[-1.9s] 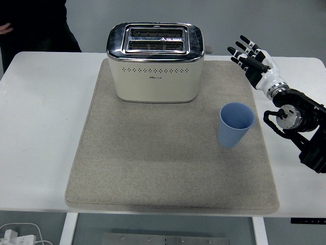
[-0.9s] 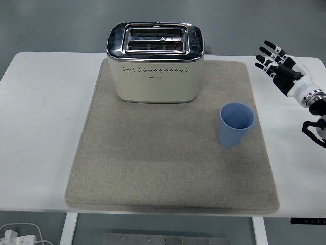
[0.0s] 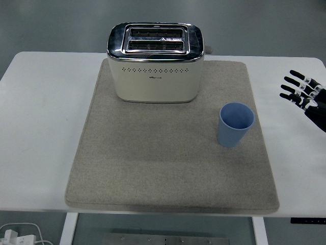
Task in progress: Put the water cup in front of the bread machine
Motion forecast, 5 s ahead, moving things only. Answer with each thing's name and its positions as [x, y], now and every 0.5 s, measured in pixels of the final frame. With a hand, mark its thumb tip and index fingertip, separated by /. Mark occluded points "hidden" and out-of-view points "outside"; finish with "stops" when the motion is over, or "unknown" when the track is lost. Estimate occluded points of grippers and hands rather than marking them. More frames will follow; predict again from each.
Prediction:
blue plastic cup: [235, 124] [235, 124] [235, 124] [234, 124] [232, 124] [229, 125] [226, 126] [221, 127] [218, 129] [213, 133] [208, 123]
black and white robot hand: [281, 95]/[291, 72] [276, 121]/[281, 93] [265, 139]/[265, 106] [247, 141]/[251, 107] [234, 139]/[239, 104] [226, 137]/[229, 103] [218, 135]/[222, 102] [211, 137]/[214, 103] [208, 138]/[210, 107] [203, 144]/[205, 113] [198, 133]/[201, 104]

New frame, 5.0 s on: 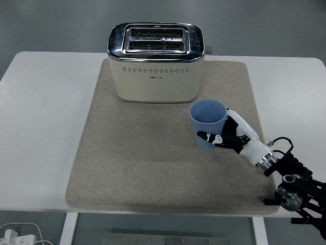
blue plastic cup: [208, 123] [182, 112] [162, 106] [151, 101] [159, 99] [161, 100] [161, 100] [160, 104] [160, 106] stops
black and white robot hand: [198, 133]/[201, 104] [171, 124]/[174, 95] [150, 118]/[153, 89] [138, 112]/[141, 84] [146, 109]/[148, 81] [147, 110]/[150, 82] [148, 109]/[152, 82] [149, 112]/[156, 82] [150, 115]/[159, 83] [150, 117]/[159, 85] [149, 119]/[158, 87]

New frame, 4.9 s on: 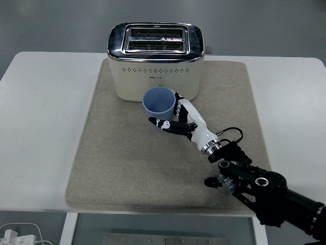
blue plastic cup: [159, 107] [159, 107] [162, 106] [165, 106] [167, 105] [169, 104] stops
black and white robot hand: [149, 119]/[158, 86] [149, 120]/[158, 88] [155, 119]/[164, 88] [164, 117]/[172, 89] [171, 116]/[178, 89] [180, 114]/[187, 89] [193, 112]/[204, 85] [212, 106]/[223, 80] [231, 90]/[242, 68] [233, 71]/[243, 56] [237, 62]/[248, 48]

